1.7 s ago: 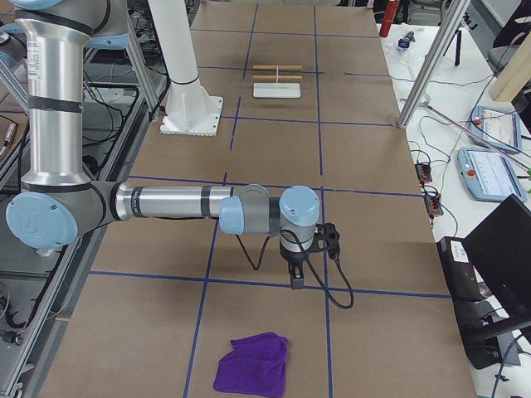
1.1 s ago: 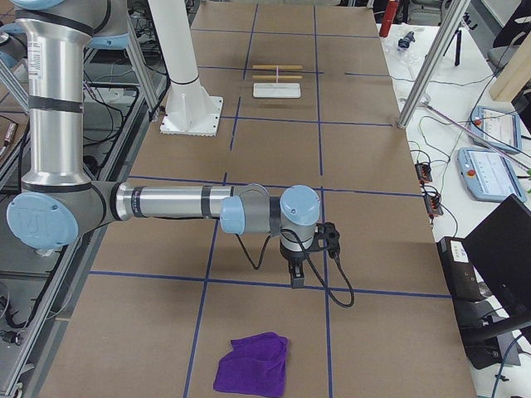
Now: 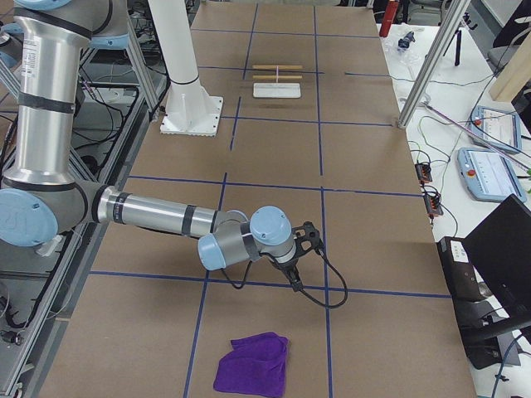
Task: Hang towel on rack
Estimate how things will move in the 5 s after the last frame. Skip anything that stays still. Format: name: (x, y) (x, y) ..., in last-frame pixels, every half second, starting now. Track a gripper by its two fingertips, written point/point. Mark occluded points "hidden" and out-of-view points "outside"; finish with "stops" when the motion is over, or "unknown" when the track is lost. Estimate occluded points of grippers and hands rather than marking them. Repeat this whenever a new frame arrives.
purple towel: (254, 366) (254, 366) (254, 366) (254, 366) (254, 366) (254, 366) (254, 366) (254, 366) (257, 354) (269, 297) (296, 229)
left gripper: (297, 291)/(300, 288) (278, 317)/(282, 313) (259, 342)/(264, 338) (249, 349)/(254, 345) (239, 356)/(244, 352) (234, 359)/(239, 355) (233, 359)/(237, 356) (242, 350)/(246, 348) (255, 331)/(259, 328) (281, 275)/(285, 273) (307, 193)/(310, 191)

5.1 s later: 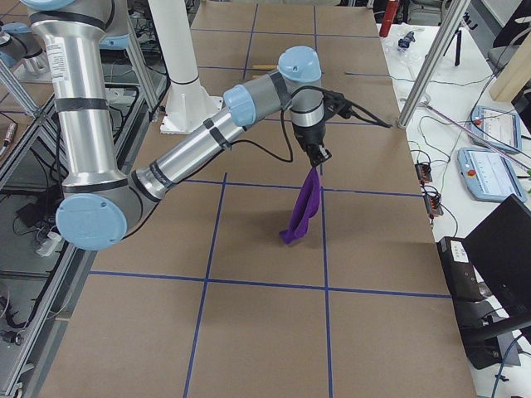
purple towel: (304, 208) (302, 160) (300, 124) (300, 110) (292, 103) (291, 99) (295, 97) (293, 98) (291, 97) (289, 95) (288, 93)
left gripper: (314, 167)/(318, 165) (312, 121)/(315, 119) (309, 85)/(311, 84) (302, 69)/(304, 68) (297, 58)/(300, 58) (296, 54)/(298, 53) (296, 53)/(299, 52) (296, 53)/(299, 52) (298, 70)/(302, 69) (302, 93)/(305, 90) (306, 116)/(309, 112)
right gripper: outside outside outside (325, 65)/(326, 61) (316, 74)/(317, 70) (301, 79)/(303, 75) (293, 78)/(295, 75) (292, 78)/(295, 75) (292, 73)/(294, 71) (292, 67)/(294, 65) (291, 61)/(294, 60)

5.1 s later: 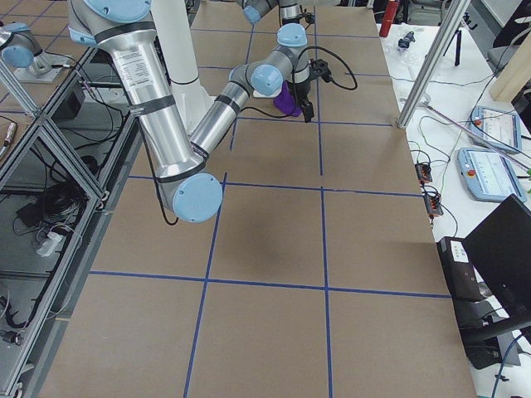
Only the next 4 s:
purple towel: (287, 93) (288, 80) stops
left gripper: (307, 123)/(310, 119) (312, 156)/(314, 151) (313, 184)/(315, 179) (309, 208)/(310, 203) (298, 235)/(300, 229) (287, 261)/(289, 255) (284, 268)/(286, 262) stops
right gripper: (291, 60)/(294, 58) (291, 53)/(294, 51) (293, 50)/(295, 48) (295, 50)/(297, 47) outside outside outside outside outside

